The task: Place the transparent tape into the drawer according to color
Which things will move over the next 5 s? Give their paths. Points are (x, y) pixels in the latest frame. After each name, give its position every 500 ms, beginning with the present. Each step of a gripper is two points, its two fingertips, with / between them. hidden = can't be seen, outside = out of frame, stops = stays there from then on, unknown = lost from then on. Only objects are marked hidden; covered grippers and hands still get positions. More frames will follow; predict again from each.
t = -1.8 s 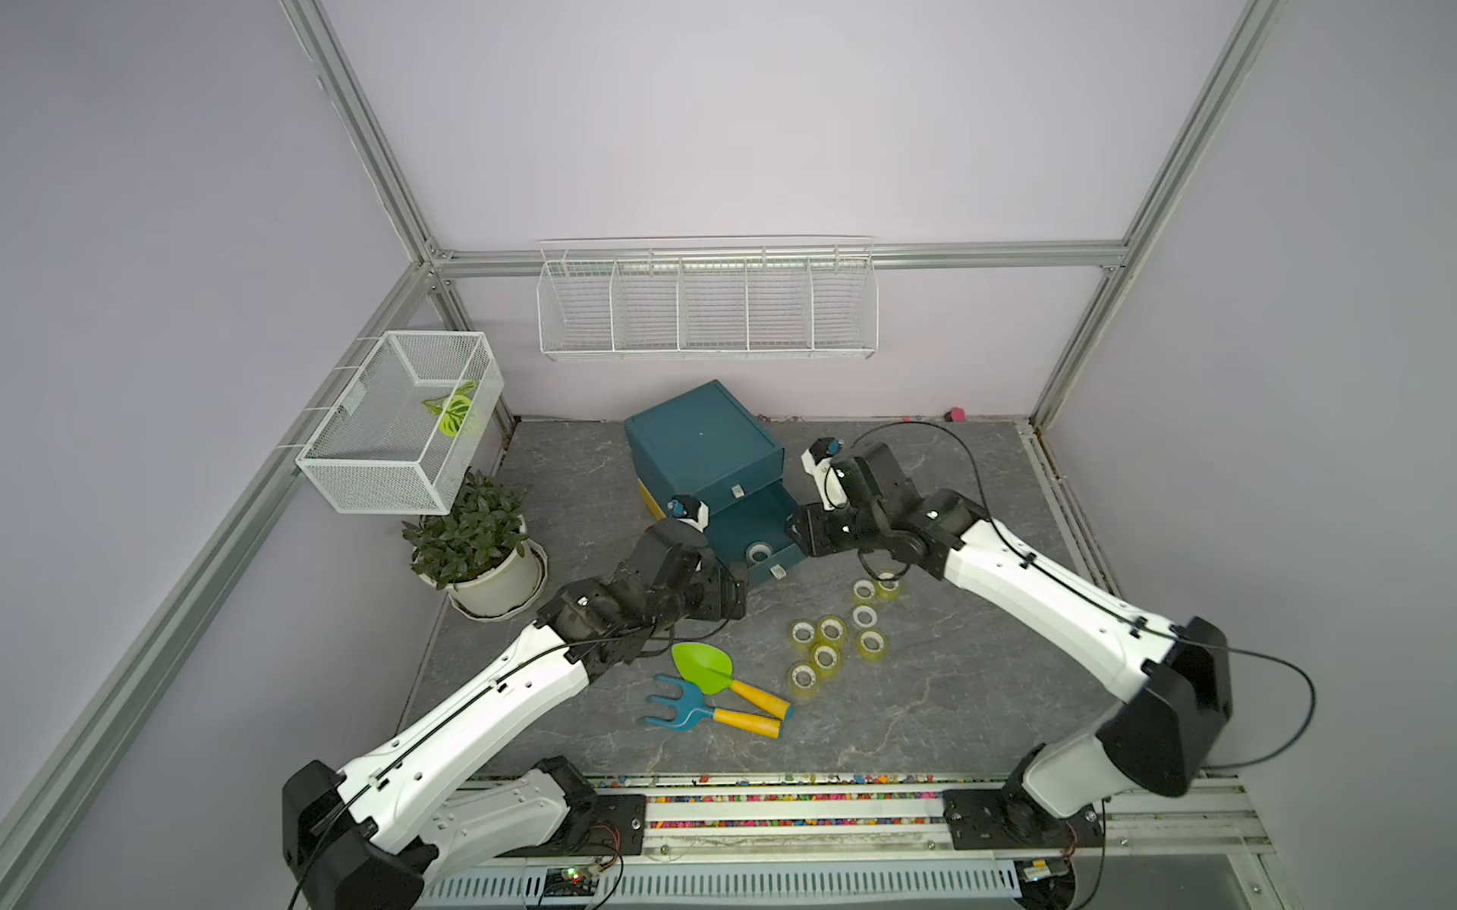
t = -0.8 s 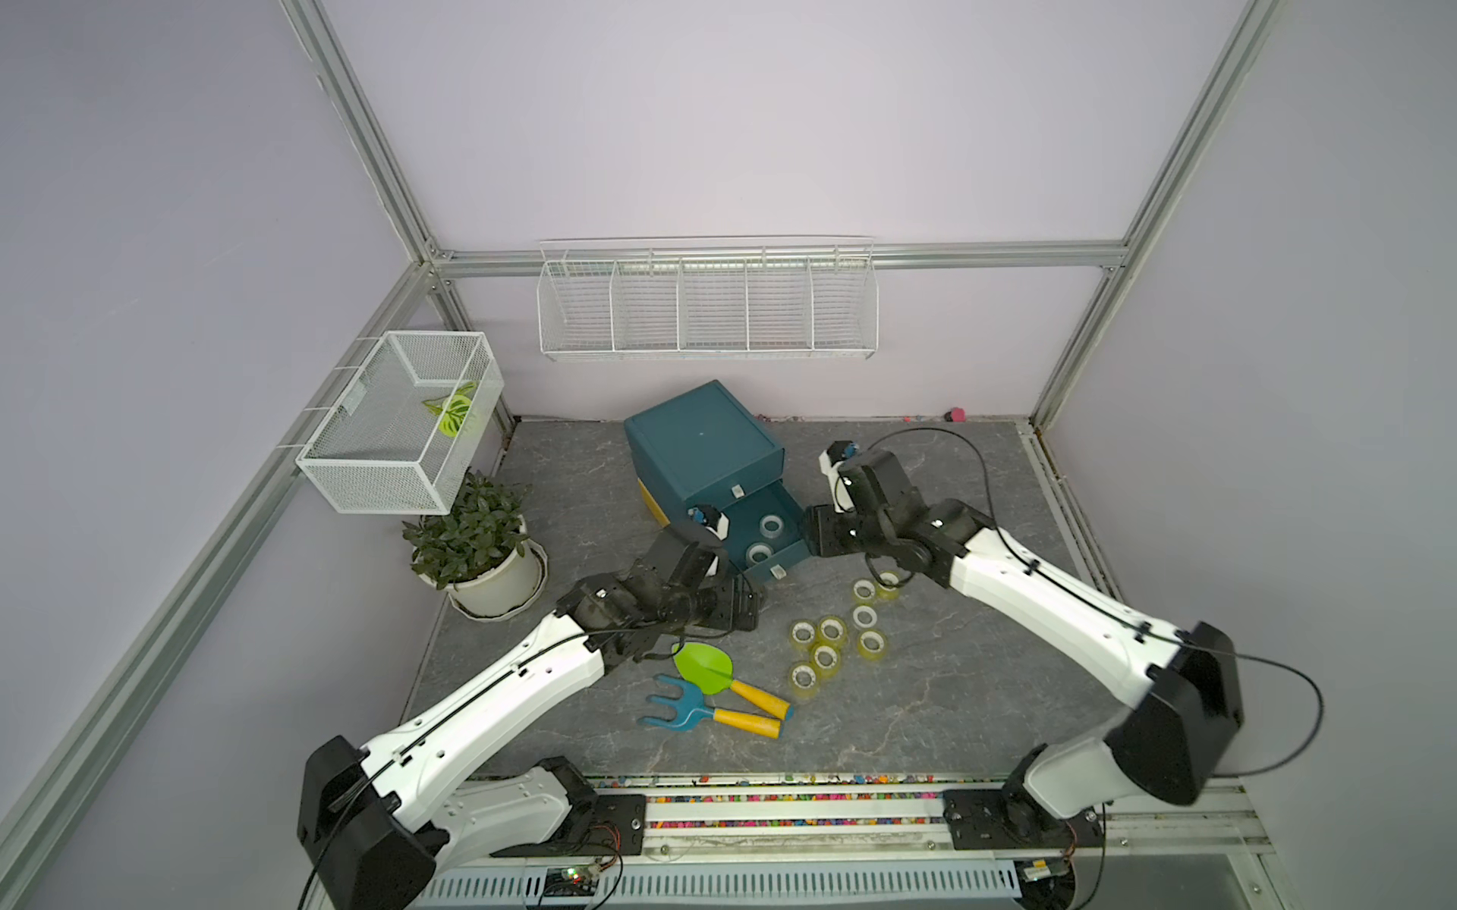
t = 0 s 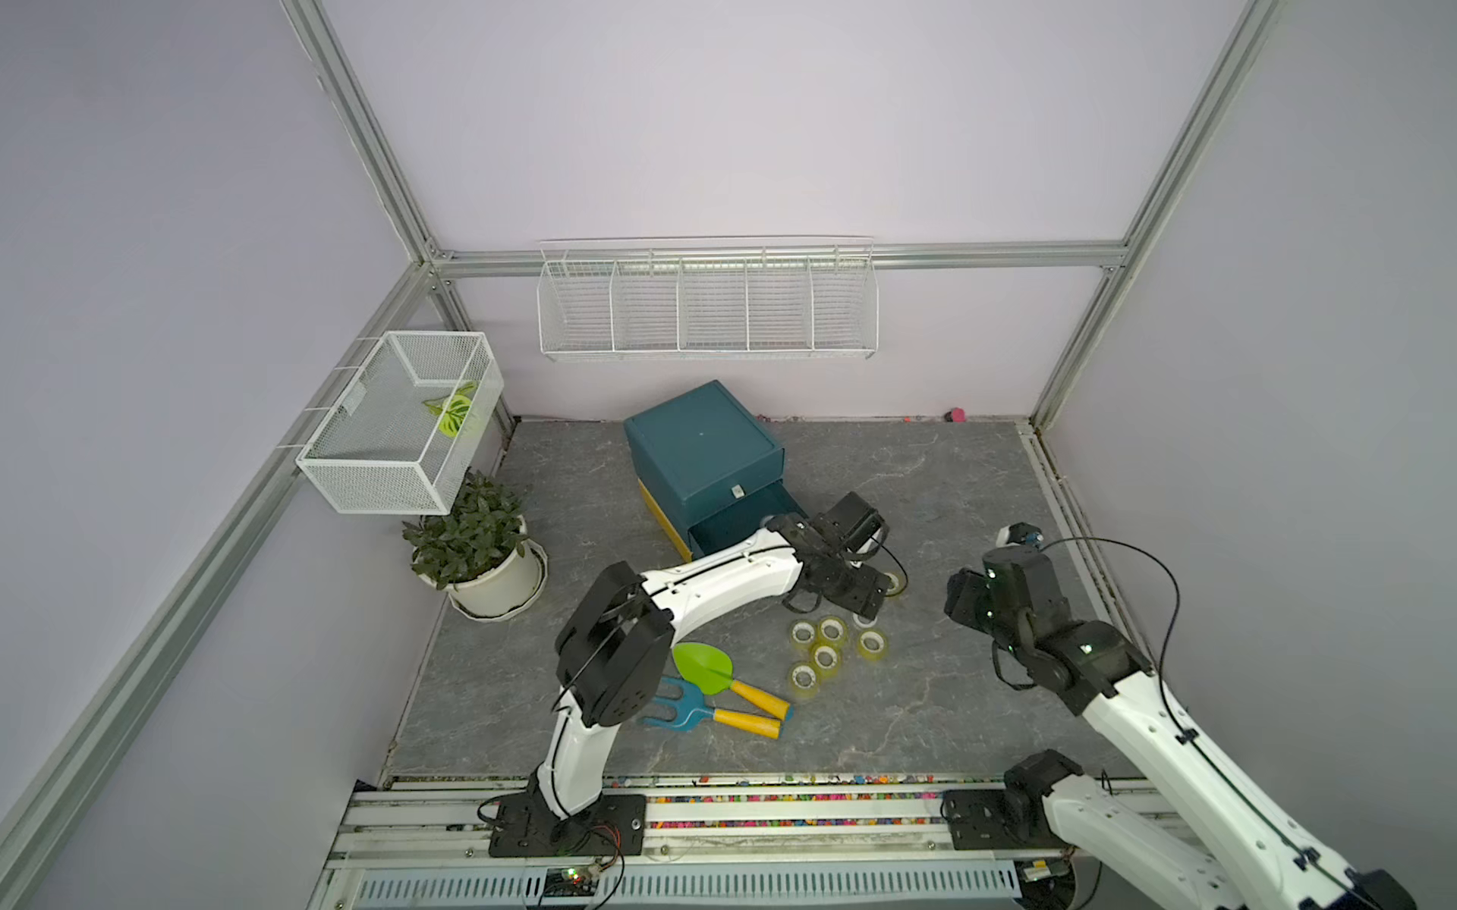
left gripper: (883, 587)/(867, 617) (890, 605)/(870, 630) (881, 612)/(861, 635) (877, 612)/(858, 635) (880, 612)/(864, 631) (888, 601)/(867, 626) (901, 617)/(881, 643) (899, 623)/(879, 647) (896, 630)/(879, 650) (895, 629)/(881, 647) (892, 615)/(878, 634)
right gripper: (947, 612)/(954, 580) (958, 619)/(965, 585) (965, 621)/(972, 587) (965, 621)/(972, 587) (965, 621)/(972, 587) (965, 621)/(972, 587) (969, 623)/(976, 589) (976, 621)/(983, 587) stops

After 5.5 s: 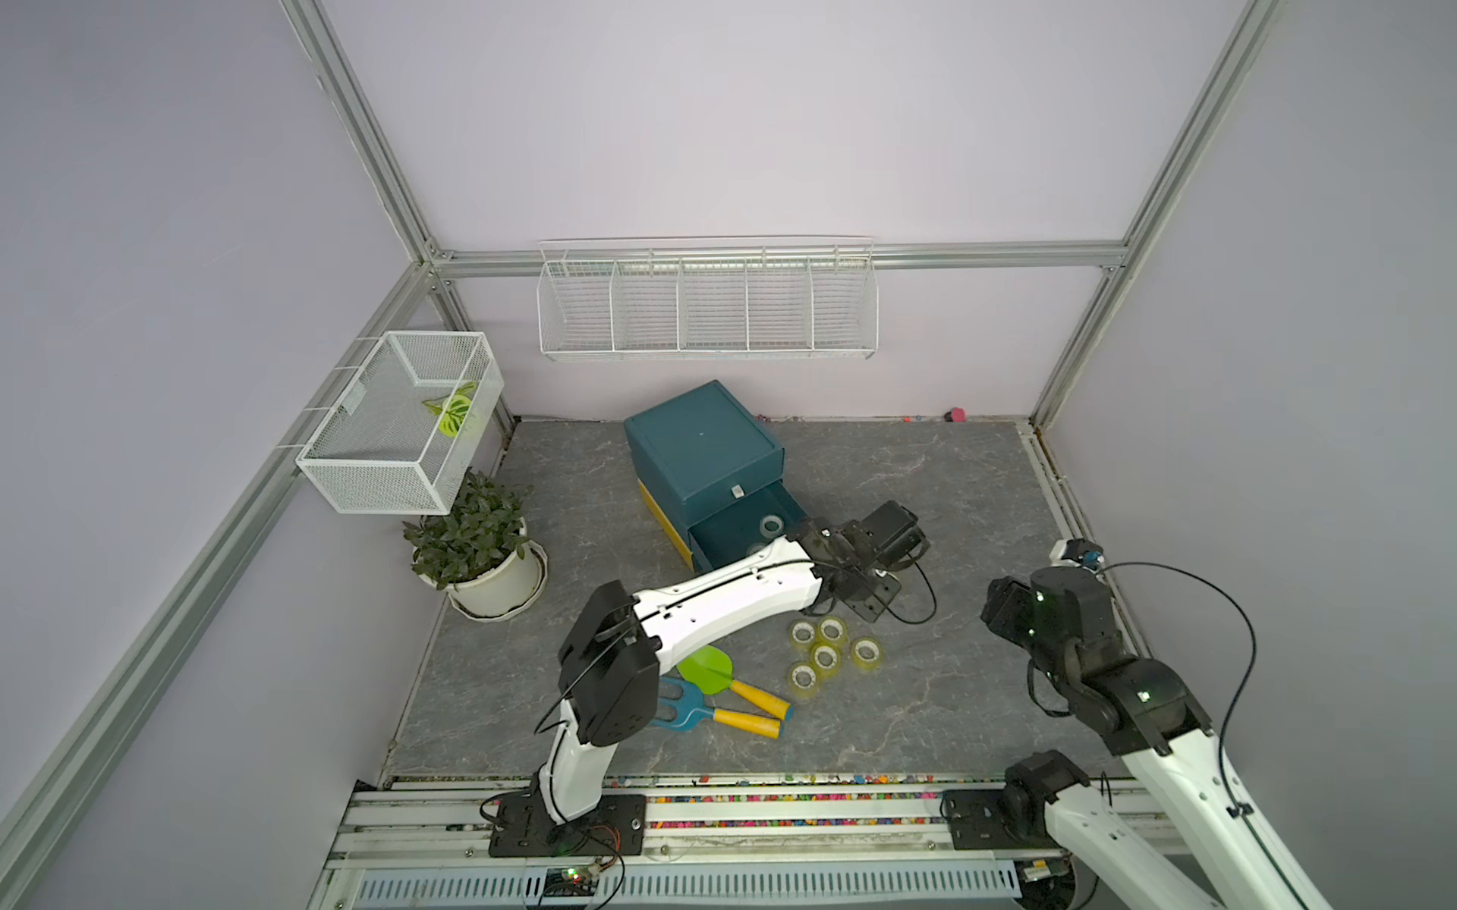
teal drawer: (756, 541) (756, 541) (756, 541) (756, 541) (756, 541) (750, 534) (734, 518) (721, 503) stops
left gripper: (888, 594)/(874, 614) (808, 532)/(795, 553) (772, 541)/(758, 560) (768, 520)/(758, 551) (713, 485)/(708, 518) (688, 478)/(683, 508) stops
right gripper: (981, 621)/(990, 587) (979, 617)/(986, 582) (968, 612)/(977, 578) (914, 614)/(916, 580) (839, 608)/(833, 576) (788, 585)/(779, 559) (761, 555)/(752, 534) (750, 541)/(743, 522) (759, 553)/(752, 533) (744, 552)/(751, 541) (743, 548)/(750, 539)

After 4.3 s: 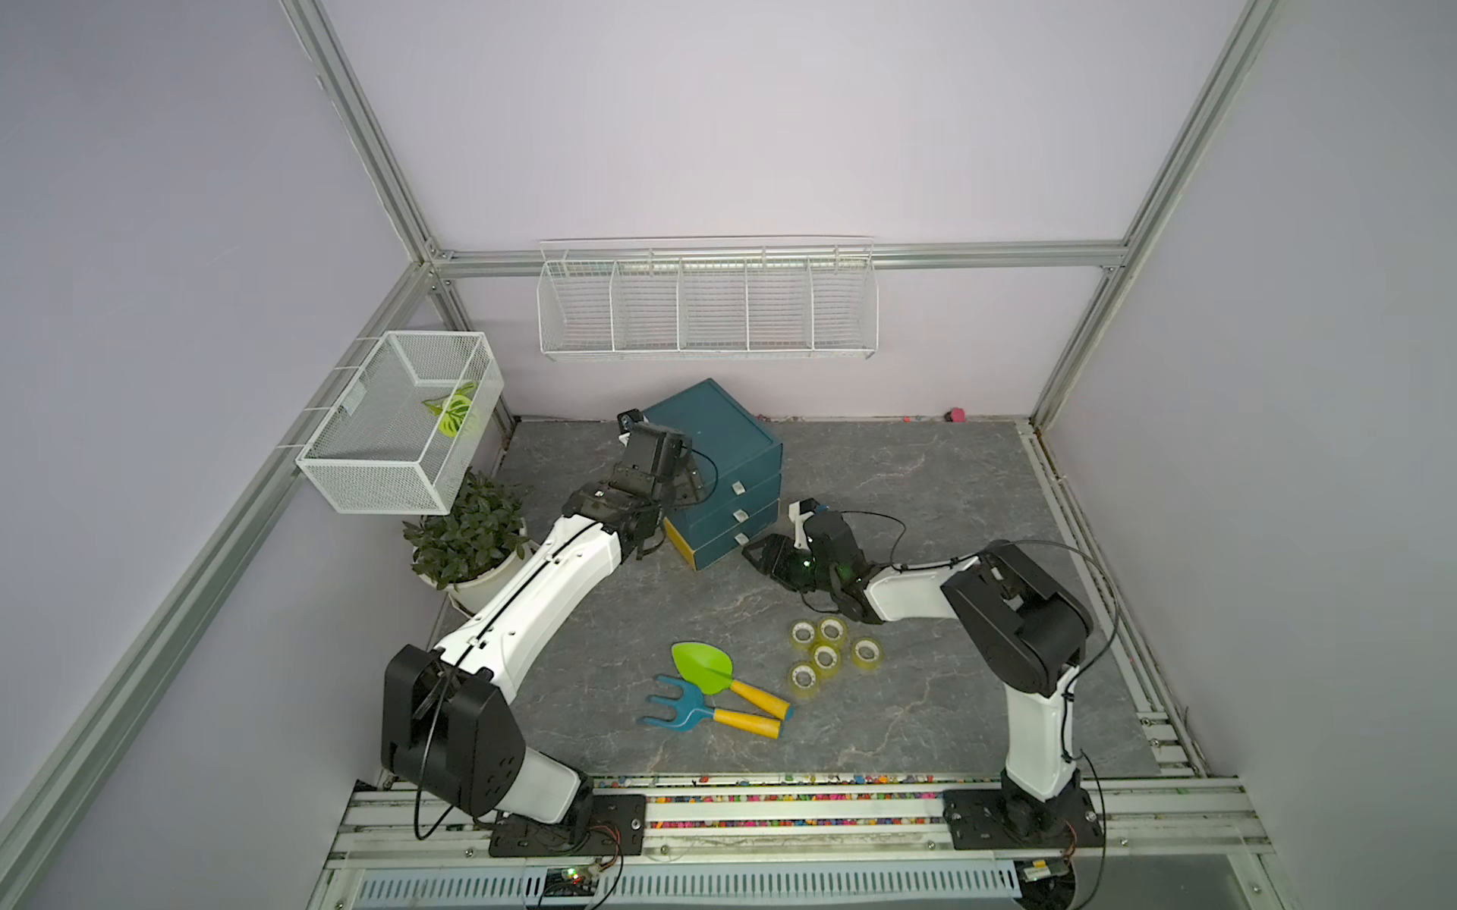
teal drawer: (719, 519) (720, 520) (721, 521) (738, 539) (751, 554) stops
left gripper: (694, 478)/(690, 505) (695, 478)/(691, 505) (696, 478)/(692, 505) (698, 478)/(694, 505) (699, 478)/(694, 505) (695, 478)/(691, 507) (688, 503)/(686, 539) (689, 517)/(687, 554) stops
right gripper: (744, 553)/(751, 541) (743, 549)/(750, 540) (743, 545)/(749, 538) (757, 565)/(764, 558) (771, 583)/(778, 576) (785, 589)/(790, 569) (849, 650)/(849, 616) (858, 672)/(854, 639) (859, 659)/(857, 639) (860, 648)/(858, 627) (812, 596)/(809, 575)

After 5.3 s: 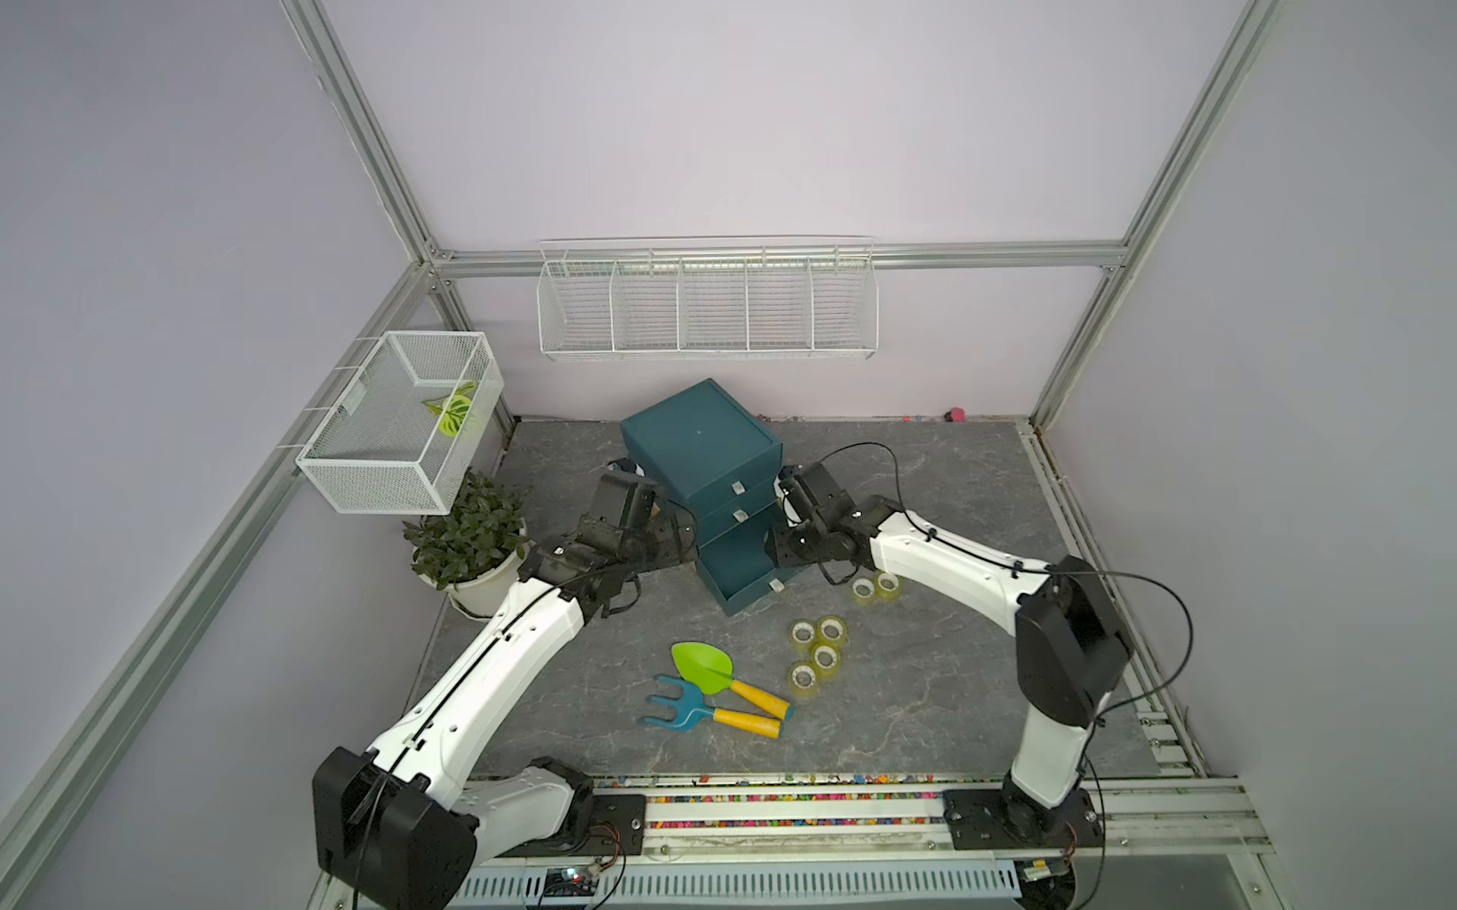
left gripper: (690, 523)/(688, 560) (694, 526)/(692, 562) (758, 542)/(753, 576) (854, 562)/(842, 596) (892, 576)/(875, 606) (885, 587)/(867, 613) (879, 585)/(863, 606) (864, 570)/(851, 589) (825, 546)/(815, 566) (770, 568)/(757, 587) (764, 568)/(747, 593)
right gripper: (774, 557)/(769, 537) (772, 560)/(767, 537) (831, 586)/(827, 551) (902, 635)/(906, 599) (936, 654)/(943, 617) (942, 655)/(950, 619) (946, 655)/(955, 619) (946, 654)/(954, 618) (941, 652)/(948, 616) (934, 648)/(941, 612) (921, 643)/(928, 609)

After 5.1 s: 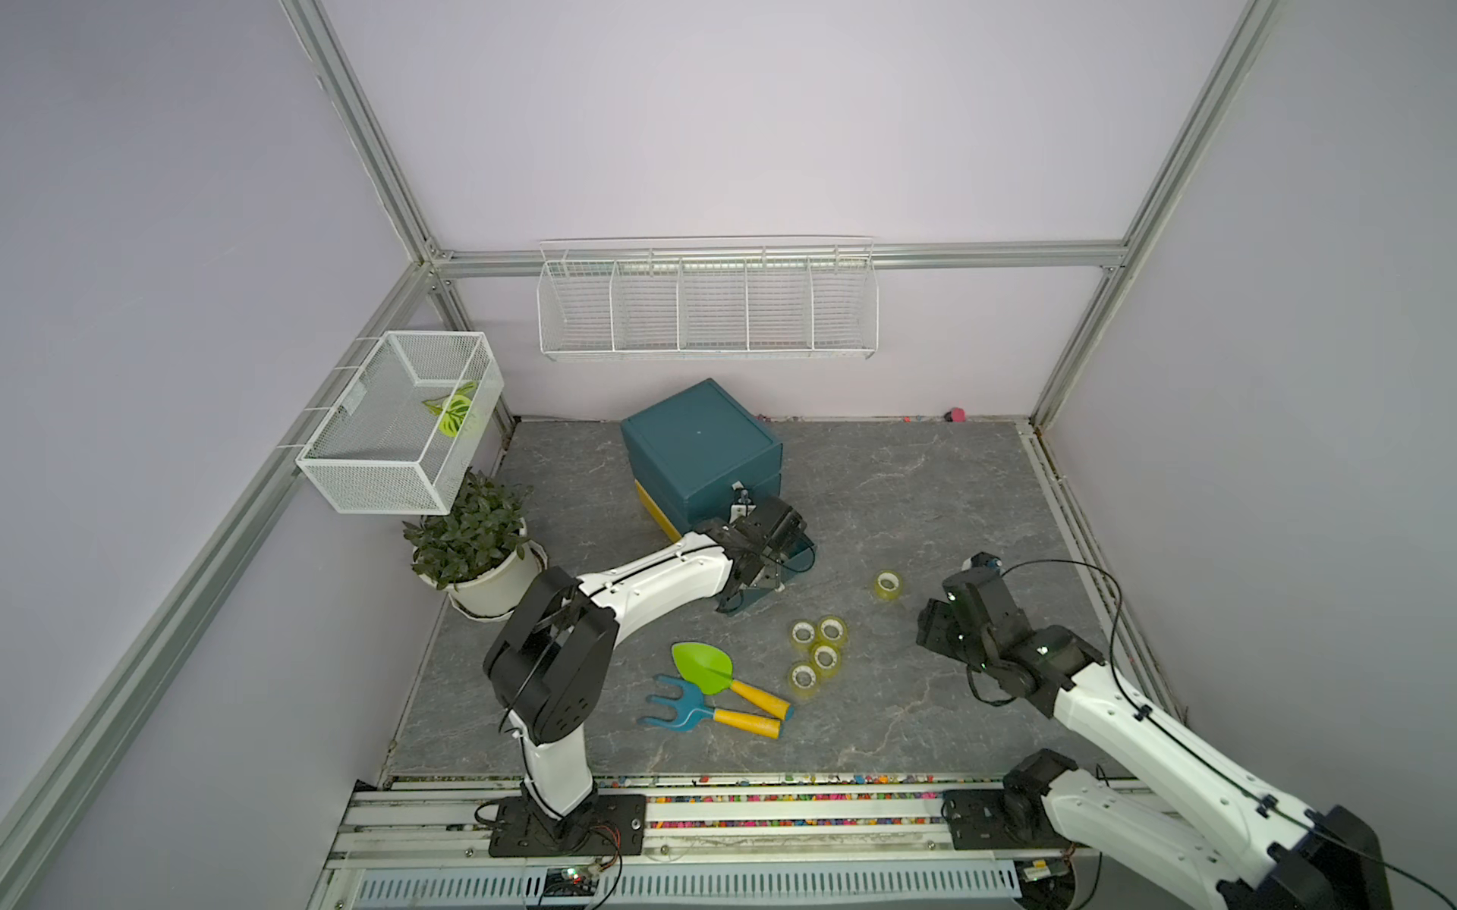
yellow tape roll: (888, 587) hidden hidden hidden hidden hidden hidden (749, 564) stops
left gripper: (765, 566)/(747, 594) (772, 561)/(760, 594) (760, 569)/(752, 603) (745, 578)/(739, 612) (741, 579)/(737, 613) (735, 583)/(731, 617) (724, 589)/(719, 624) (722, 591)/(717, 626) (734, 597)/(729, 632) (816, 624)/(804, 658) (830, 630)/(813, 660)
right gripper: (917, 642)/(924, 607) (887, 618)/(890, 582) (875, 605)/(878, 572) (874, 595)/(876, 569) (867, 581)/(867, 561) (832, 568)/(830, 547) (769, 555)/(765, 535) (769, 561)/(761, 532) (803, 574)/(796, 540) (858, 627)/(853, 591) (878, 637)/(875, 600)

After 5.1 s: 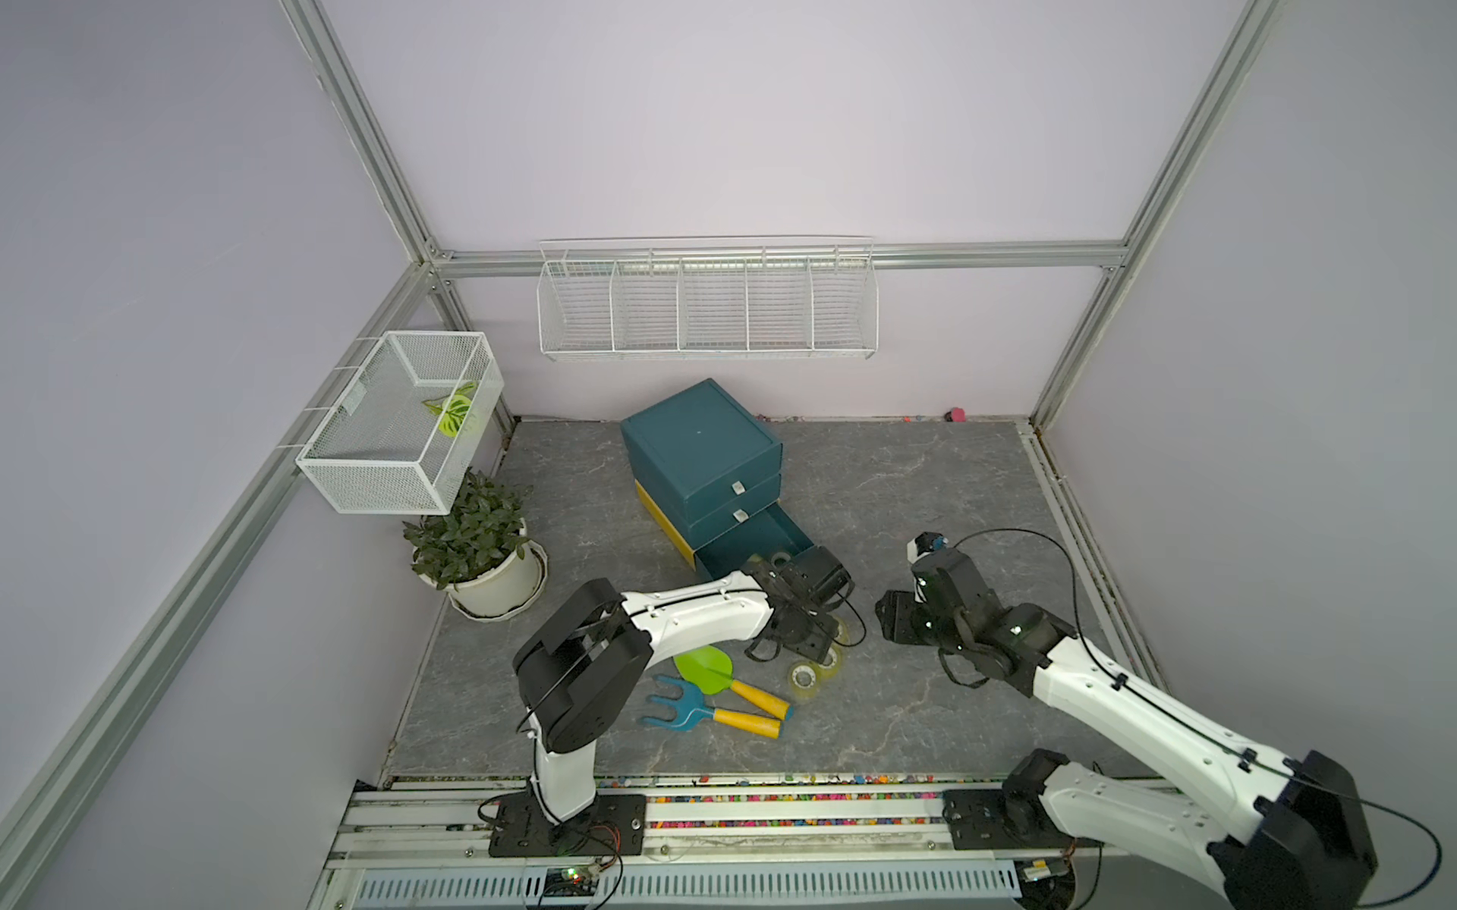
left gripper: (831, 630)/(813, 660) (819, 627)/(801, 653) (809, 624)/(795, 642) (812, 621)/(799, 639) (815, 606)/(803, 627) (775, 564)/(763, 585) (759, 568)/(746, 590) (765, 557)/(754, 587) (751, 564)/(744, 598) (728, 583)/(724, 617) (728, 586)/(724, 620)
right gripper: (881, 637)/(879, 601) (883, 637)/(880, 601) (885, 637)/(883, 599) (888, 635)/(888, 598) (890, 635)/(890, 596) (890, 635)/(890, 596) (889, 635)/(888, 597) (884, 638)/(882, 601) (862, 650)/(857, 615) (833, 663)/(825, 630) (826, 652)/(819, 622)

